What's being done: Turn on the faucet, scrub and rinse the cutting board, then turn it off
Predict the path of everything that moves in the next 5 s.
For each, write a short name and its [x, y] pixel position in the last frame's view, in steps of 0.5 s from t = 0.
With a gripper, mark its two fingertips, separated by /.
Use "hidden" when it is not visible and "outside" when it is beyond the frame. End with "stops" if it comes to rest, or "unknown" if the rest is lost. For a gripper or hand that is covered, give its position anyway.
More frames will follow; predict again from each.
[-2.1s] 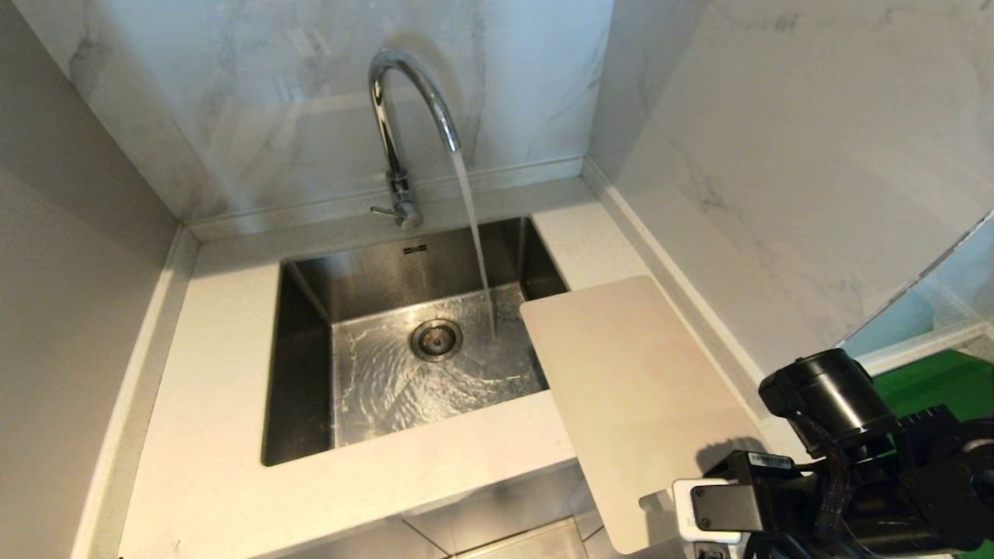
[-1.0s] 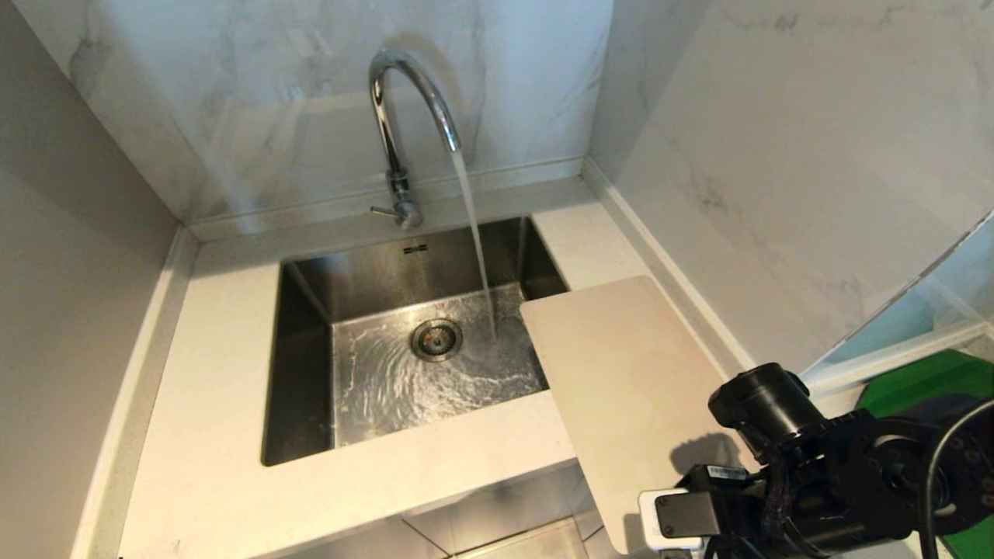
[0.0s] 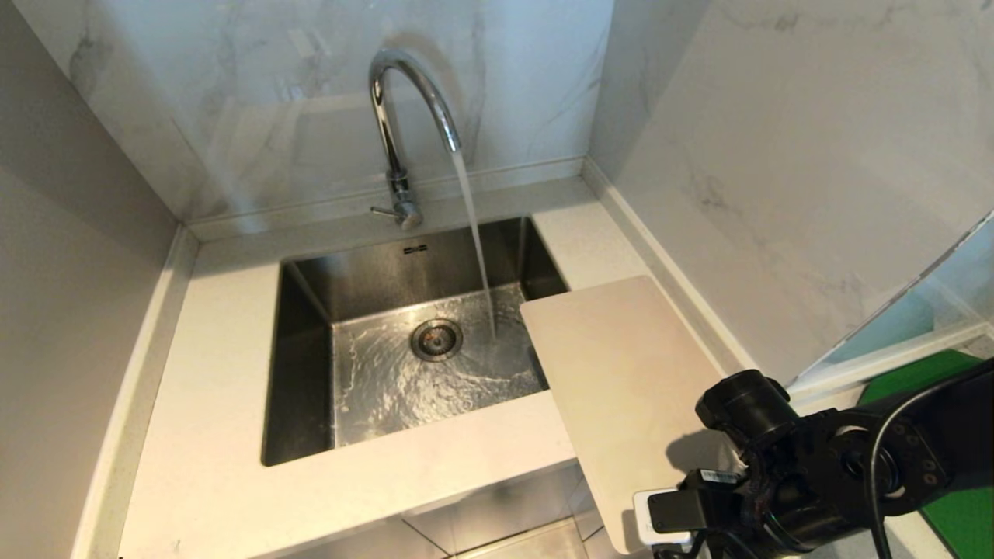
robot's right gripper: outside/[684, 516] outside/[678, 511] outside/[672, 512] outside/[664, 515] outside/[664, 526] outside/[662, 530] outside/[662, 530] outside/[661, 534] outside/[657, 538] outside/[659, 531] outside/[653, 526]

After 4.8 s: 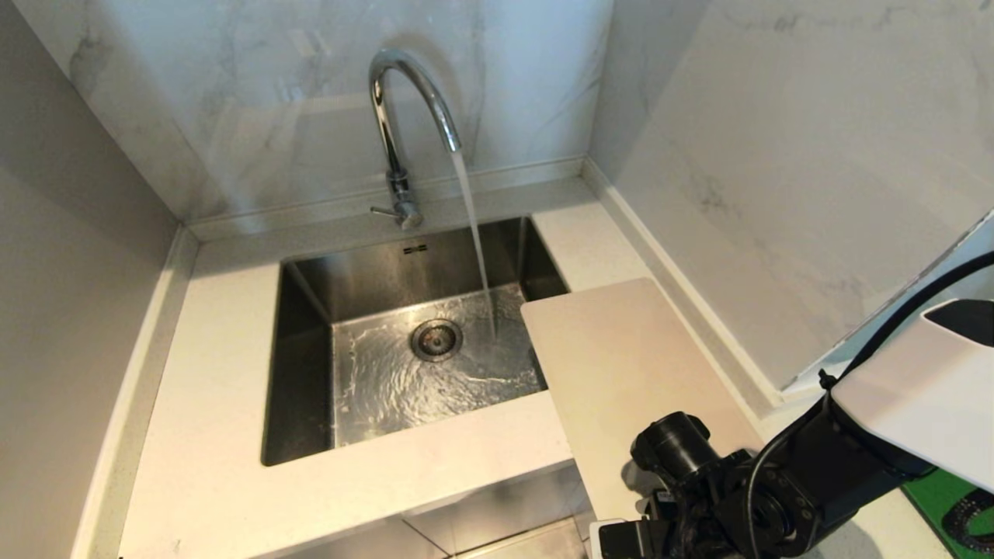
beige cutting board: [641, 411] [641, 411] [641, 411] [641, 411] [642, 415] [643, 419] [642, 420] [632, 405] [623, 390] [632, 392] [638, 387]
robot's right gripper: outside/[658, 524] outside/[649, 525] outside/[649, 529] outside/[649, 525] outside/[647, 523] outside/[648, 536] outside/[648, 548] [641, 547]/[638, 520] [633, 508]/[632, 492] [650, 498]/[649, 482] [659, 478]/[658, 463]

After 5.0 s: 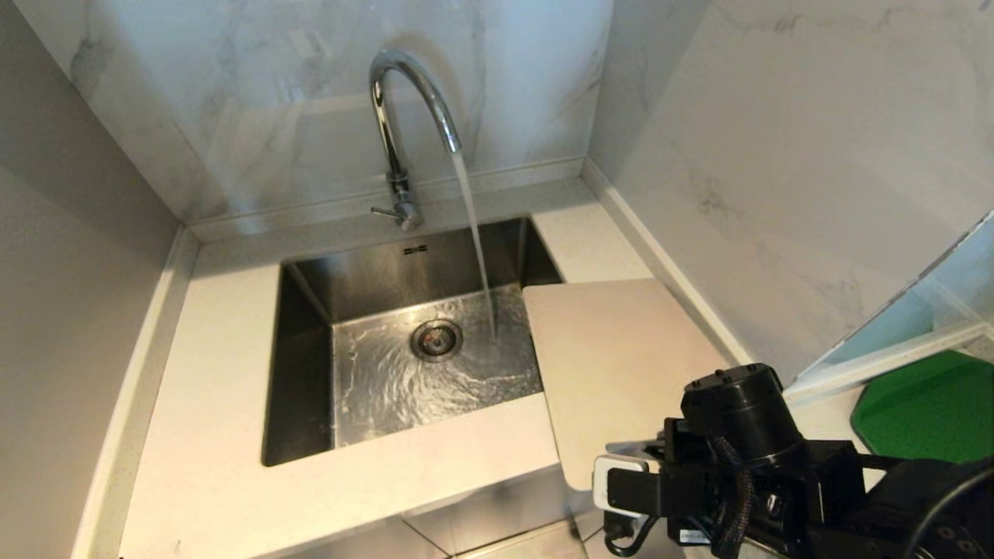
beige cutting board: [638, 387] [648, 380] [651, 357] [657, 339] [636, 320] [576, 301] [527, 340] [509, 402] [515, 431] [542, 428] [576, 396]
robot's right gripper: [659, 478]/[658, 463] [671, 454]/[671, 441] [674, 409]/[674, 398] [686, 392]/[685, 382] [678, 373]/[677, 363] [635, 343]/[632, 335] [610, 375]/[606, 369] [590, 425]/[585, 419] [600, 436]/[594, 432] [631, 423]/[623, 419] [671, 383]/[662, 380]

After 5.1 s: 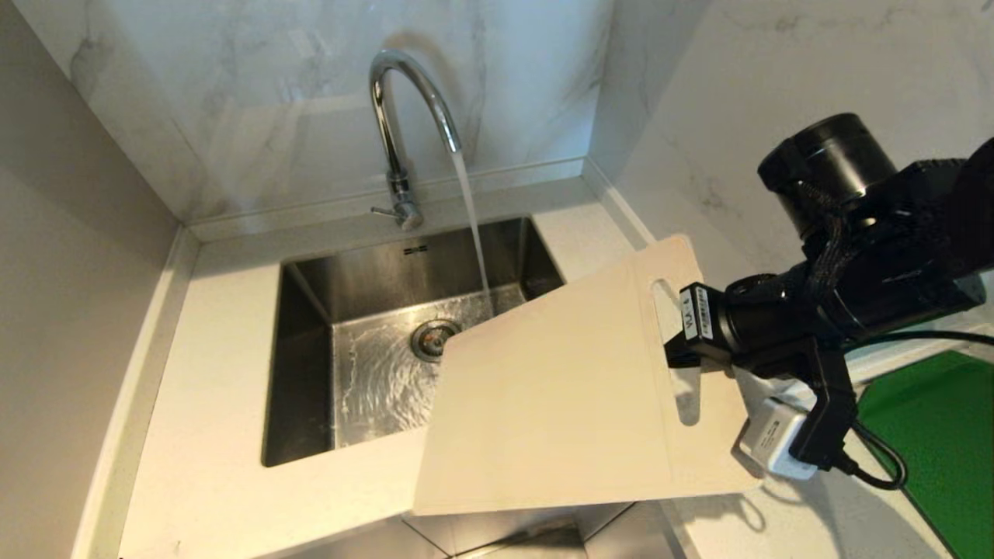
beige cutting board: [581, 391] [623, 345] [625, 325] [627, 328] [630, 331] [631, 332] [632, 334] [620, 334] [580, 332] [548, 326] [548, 311]
robot's right gripper: [676, 369]/[667, 366] [702, 322]/[692, 319] [706, 290]/[696, 286] [706, 308]/[697, 304] [711, 305]/[702, 301] [712, 305]/[703, 301] [711, 307]/[702, 303] [699, 312]/[691, 309] [645, 305]/[638, 301] [627, 297]/[620, 293] [625, 279]/[619, 275]

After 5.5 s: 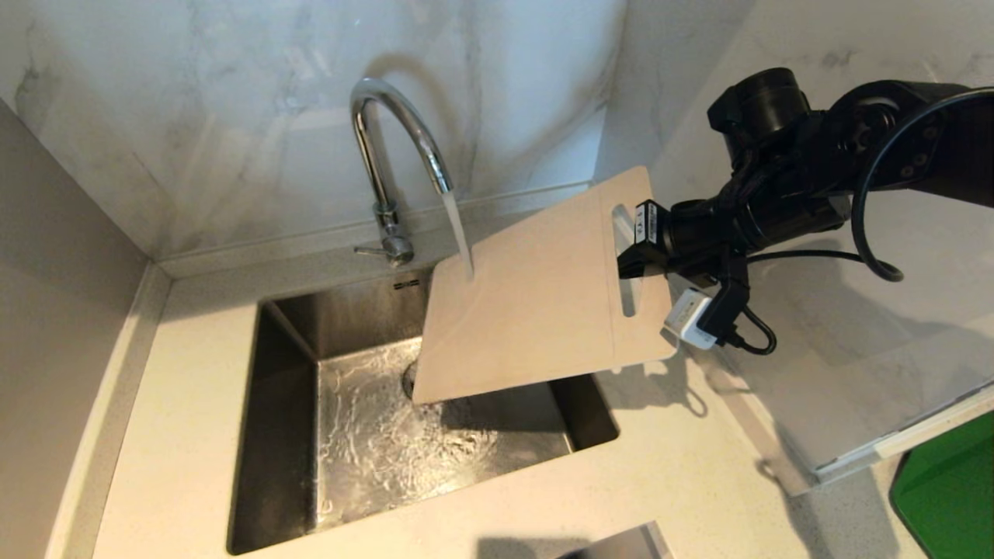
beige cutting board: [548, 297] [562, 276] [559, 279] [526, 323] [499, 364] [490, 367] [477, 379] [471, 386] [471, 387] [485, 384] [485, 383]
yellow and green sponge: hidden hidden hidden hidden hidden hidden hidden [276, 349] [330, 345] [362, 343] [337, 365]
robot's left gripper: outside outside outside outside outside outside [179, 353]/[181, 354] [280, 353]/[282, 353] [335, 343]/[337, 343] [364, 341]/[366, 341] [336, 366]/[338, 367]
robot's right gripper: [620, 275]/[614, 272] [634, 262]/[628, 259] [637, 257]/[631, 254] [603, 297]/[597, 294] [580, 326]/[573, 322] [580, 323]/[573, 319] [570, 327]/[563, 324] [555, 339]/[547, 336] stops

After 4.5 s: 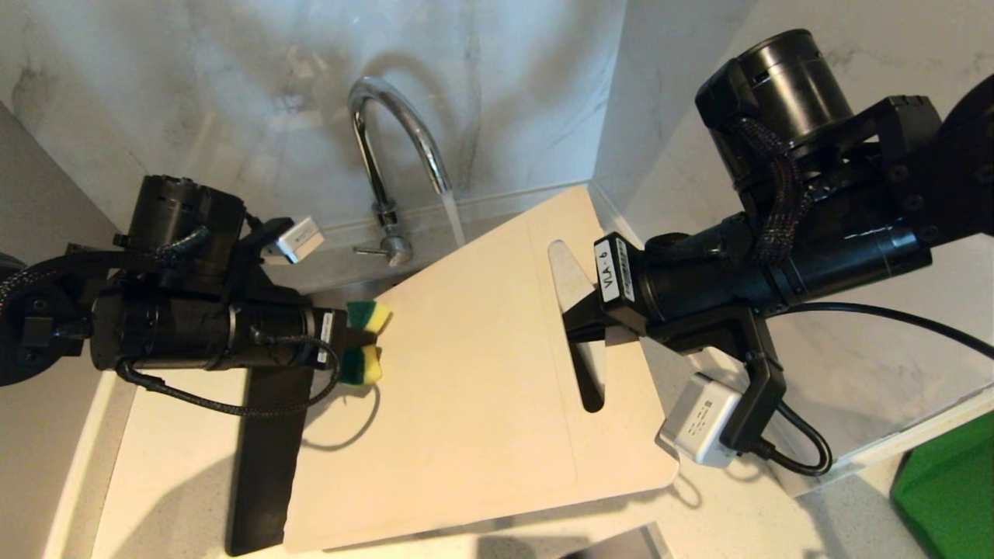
yellow and green sponge: [363, 342] [341, 363] [281, 388] [256, 338] [323, 278] [388, 308] [344, 348] [273, 370] [300, 327] [326, 284] [353, 300]
robot's left gripper: [363, 341]/[365, 342] [340, 364]/[342, 365] [284, 388]/[285, 388] [249, 335]/[251, 334] [328, 277]/[330, 277] [394, 314]/[396, 314] [344, 349]/[346, 349] [272, 372]/[274, 372] [252, 314]/[253, 314] [323, 282]/[325, 282] [369, 304]/[371, 303]

